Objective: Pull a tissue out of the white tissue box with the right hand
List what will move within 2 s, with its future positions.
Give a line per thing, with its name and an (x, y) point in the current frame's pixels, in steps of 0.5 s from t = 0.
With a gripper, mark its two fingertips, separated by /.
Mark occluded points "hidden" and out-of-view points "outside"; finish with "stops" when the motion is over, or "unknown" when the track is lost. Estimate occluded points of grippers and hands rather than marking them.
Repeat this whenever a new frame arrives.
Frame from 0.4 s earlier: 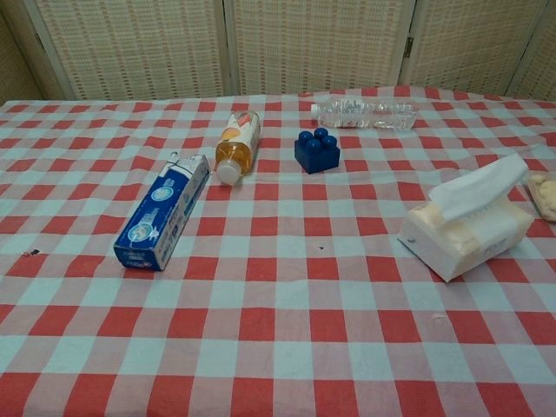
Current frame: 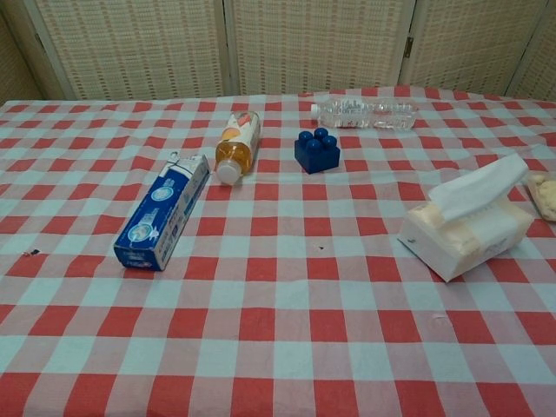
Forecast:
white tissue: (477, 188) (477, 188) (477, 188) (475, 183) (490, 159)
black robot gripper: outside outside (501, 133)/(528, 199) (481, 159)/(487, 179) (513, 119)/(515, 138)

